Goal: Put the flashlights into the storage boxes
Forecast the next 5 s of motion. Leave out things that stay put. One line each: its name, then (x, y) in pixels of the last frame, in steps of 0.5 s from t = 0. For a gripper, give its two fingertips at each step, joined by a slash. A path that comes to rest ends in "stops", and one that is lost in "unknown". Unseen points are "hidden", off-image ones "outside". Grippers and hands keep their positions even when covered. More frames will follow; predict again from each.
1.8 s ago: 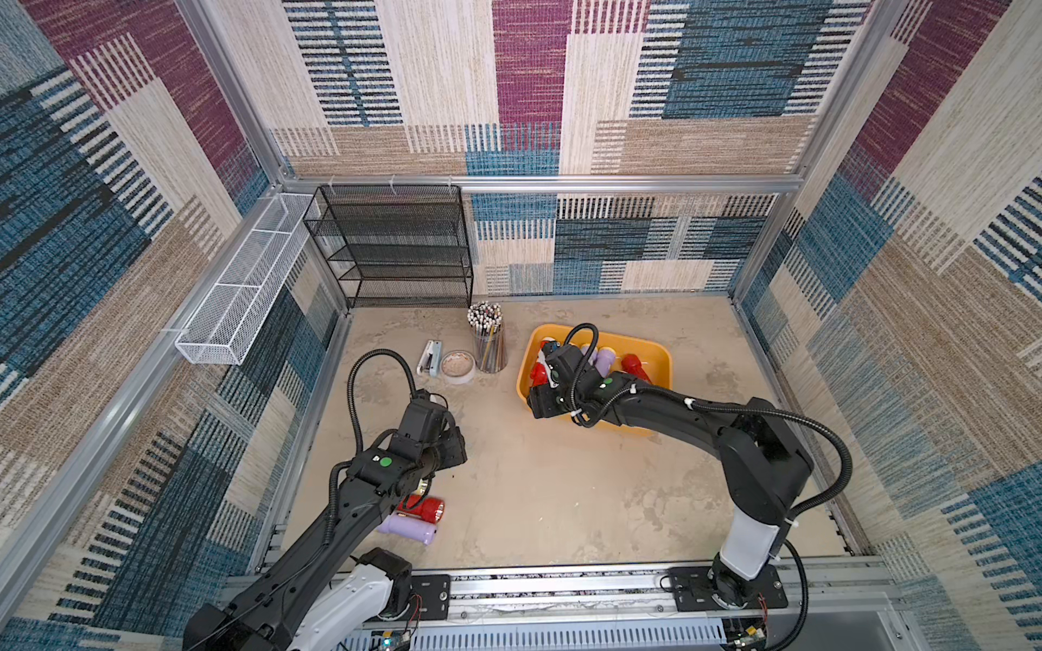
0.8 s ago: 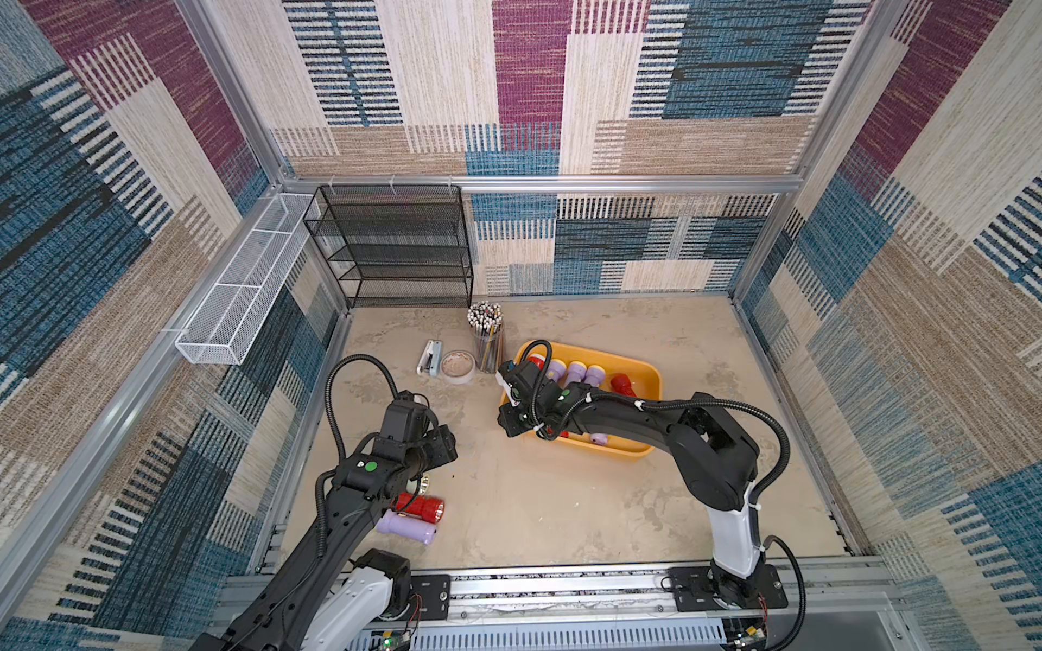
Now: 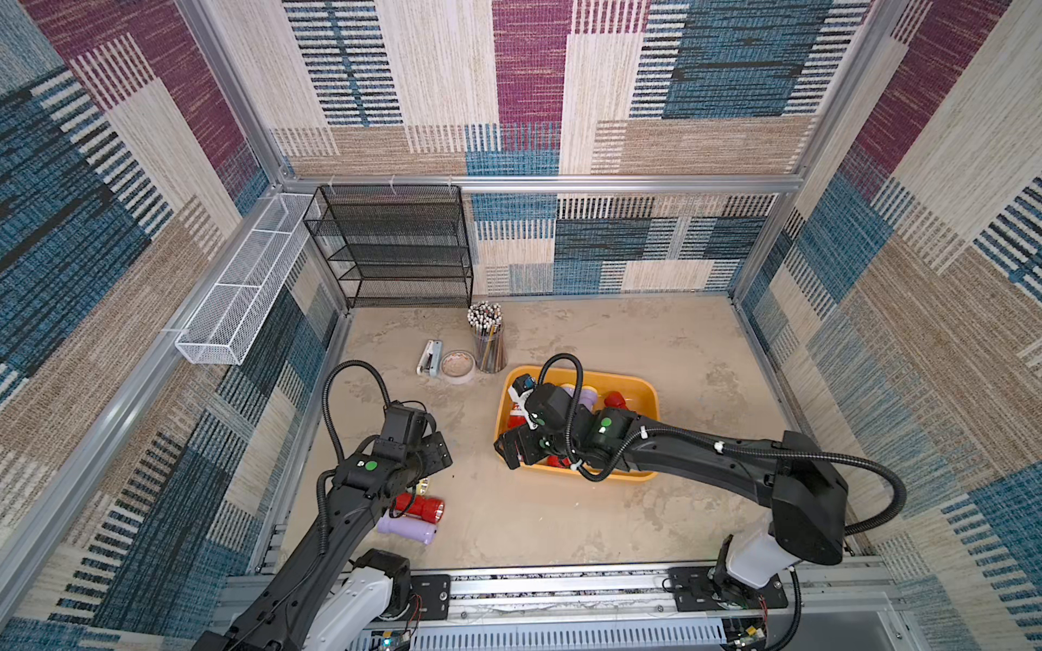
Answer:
pale green flashlight: (407, 482) (407, 482) (407, 482) (407, 479) (408, 475) (412, 464) (437, 450) (476, 436) (521, 425) (563, 421) (578, 417)
robot's left gripper: (410, 463)/(444, 448) (392, 478)/(424, 451) (382, 489)/(410, 461) (386, 483)/(411, 456) (395, 475)/(413, 456) (405, 458)/(414, 449) (410, 456)/(422, 446) (462, 432)/(476, 425) (530, 409)/(544, 407) (575, 407)/(589, 407) (577, 405)/(591, 406)
robot's right gripper: (496, 447)/(533, 429) (528, 459)/(564, 438) (542, 463)/(576, 442) (548, 460)/(582, 441) (551, 458)/(585, 440) (548, 455)/(583, 437) (546, 446)/(582, 430) (564, 424)/(604, 411) (593, 408)/(637, 401) (611, 413)/(656, 408) (614, 418)/(658, 414)

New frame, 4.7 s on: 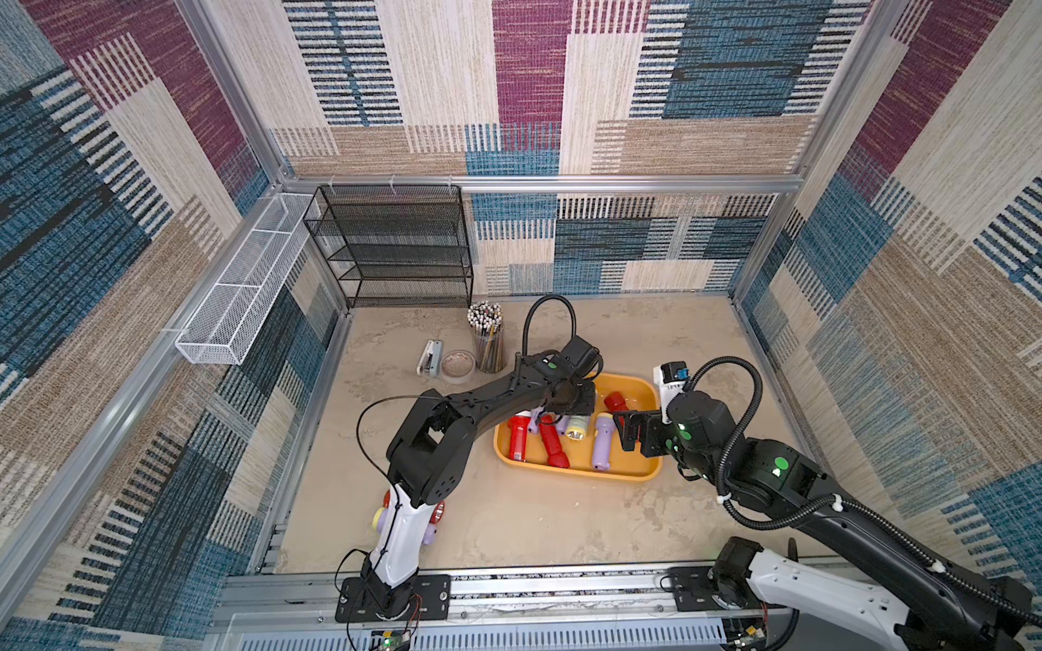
red flashlight: (415, 506) (415, 506) (415, 506) (415, 506) (415, 506) (415, 506) (415, 506) (417, 504) (419, 497) (431, 471) (473, 432)
robot's left gripper: (577, 407)/(591, 408) (574, 403)/(591, 404) (563, 393)/(586, 395) (488, 422)/(517, 421) (430, 479)/(458, 467) (413, 499)/(439, 480) (400, 513)/(426, 490) (404, 510)/(428, 488) (415, 498)/(426, 488) (429, 470)/(442, 459) (462, 424)/(476, 417)
robot's right gripper: (615, 415)/(659, 410) (614, 419)/(658, 414) (607, 420)/(651, 415) (582, 423)/(622, 415) (572, 430)/(610, 418) (579, 440)/(615, 427) (584, 446)/(619, 432) (585, 445)/(621, 431) (584, 442)/(620, 429) (580, 435)/(617, 422) (588, 419)/(628, 407)

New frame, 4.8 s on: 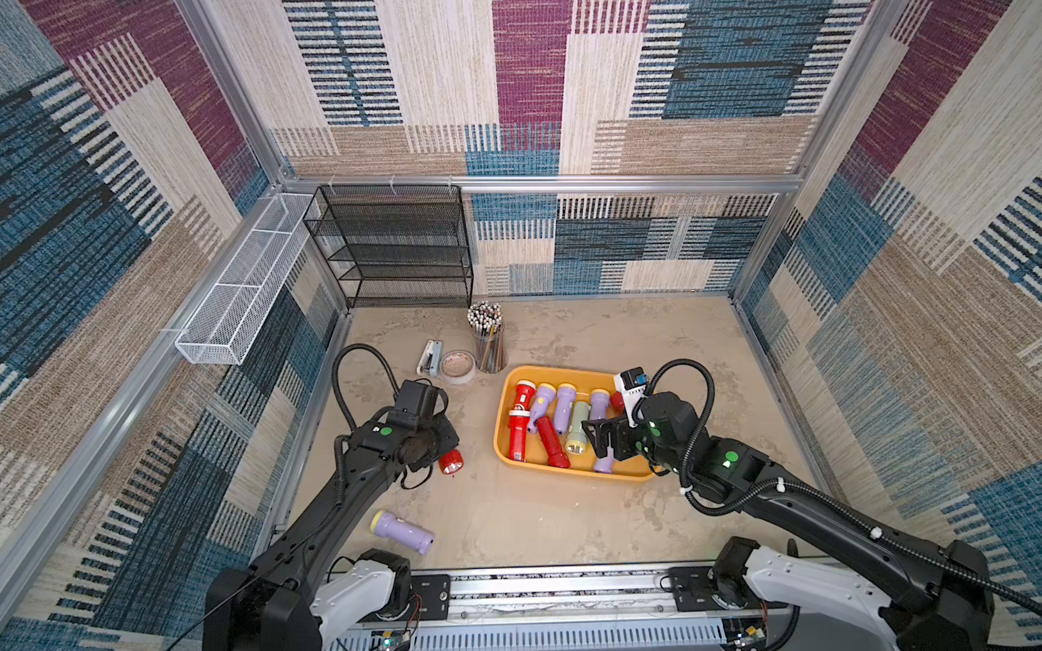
red flashlight: (443, 449) (518, 405) (571, 400) stops
robot's left gripper: (440, 446)/(454, 437) (511, 399)/(525, 395) (569, 396)/(584, 396) (570, 407)/(585, 408) (568, 401)/(588, 401) (520, 416)/(545, 416) (435, 486)/(466, 475) (409, 507)/(440, 488) (397, 527)/(425, 500) (400, 533)/(424, 503) (405, 544)/(428, 512)
robot's right gripper: (584, 424)/(622, 412) (595, 421)/(635, 409) (605, 425)/(646, 416) (604, 428)/(644, 419) (603, 430)/(644, 420) (596, 431)/(636, 421) (580, 436)/(616, 425) (543, 480)/(571, 458) (534, 514)/(556, 485) (533, 534)/(550, 499) (535, 532)/(554, 497)

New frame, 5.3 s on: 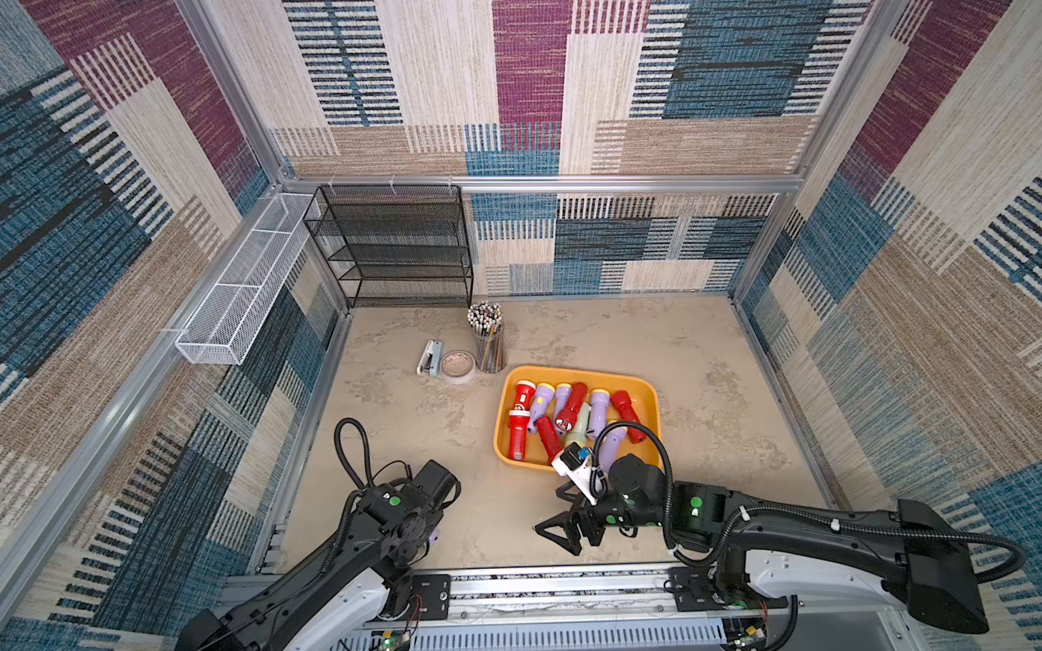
purple flashlight: (412, 526) (417, 519) (435, 490) (451, 464) (511, 423) (570, 421) (606, 420) stops
robot's left gripper: (409, 541)/(425, 519) (421, 528)/(432, 514) (440, 492)/(453, 480) (456, 459)/(471, 450) (508, 427)/(524, 422) (569, 418)/(585, 417) (594, 429)/(610, 429) (587, 426)/(615, 428) (575, 420)/(619, 424) (536, 419)/(582, 425) (452, 408)/(499, 410)
robot's right gripper: (537, 531)/(556, 496) (542, 526)/(563, 492) (542, 514)/(568, 483) (537, 497)/(567, 468) (560, 467)/(596, 446) (593, 460)/(631, 446) (596, 457)/(634, 444) (593, 457)/(632, 446) (585, 441)/(626, 430) (561, 421)/(605, 409) (541, 405)/(585, 391)

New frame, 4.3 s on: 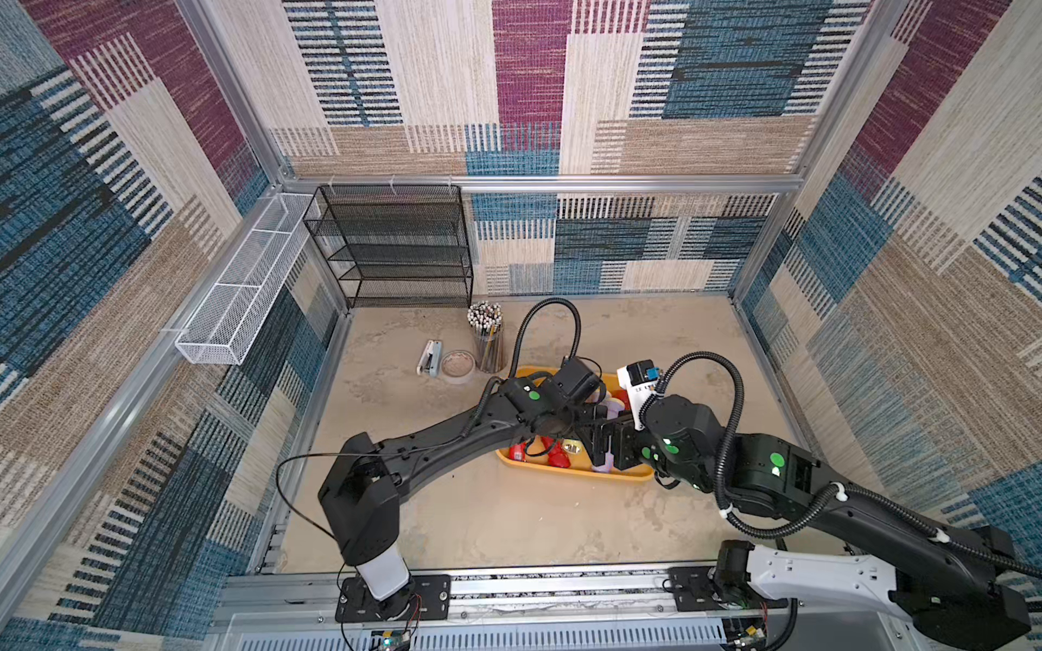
robot's left gripper: (557, 421)/(602, 426) (479, 412)/(526, 416) (443, 408)/(490, 411) (418, 395)/(466, 394) (392, 388)/(439, 383) (368, 388)/(414, 380) (368, 389)/(412, 382) (364, 393)/(408, 384) (368, 390)/(412, 382) (373, 396)/(415, 387) (390, 395)/(431, 391)
robot's right gripper: (575, 427)/(618, 416) (546, 417)/(590, 403) (549, 387)/(591, 376) (573, 373)/(615, 366) (626, 358)/(670, 360) (672, 356)/(718, 363) (680, 363)/(726, 372) (679, 358)/(725, 367) (680, 347)/(727, 355) (685, 356)/(733, 365) (684, 358)/(731, 366)

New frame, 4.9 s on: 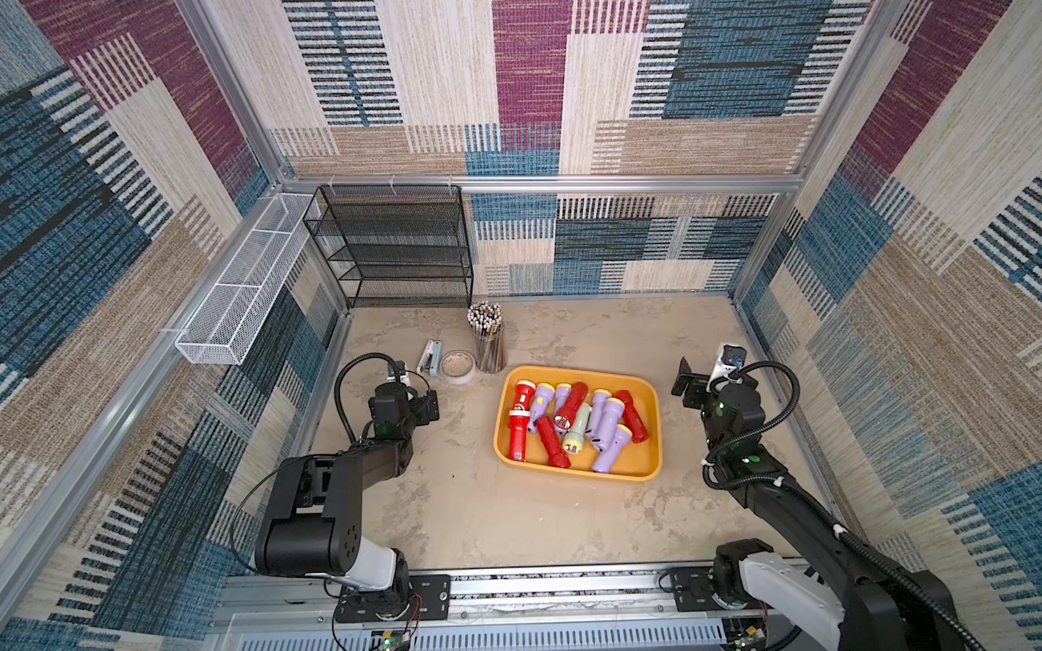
robot's right gripper: (684, 360)/(731, 367) (681, 359)/(728, 367) (684, 362)/(730, 370) (691, 365)/(736, 375) (677, 372)/(720, 377) (672, 379)/(713, 381) stops

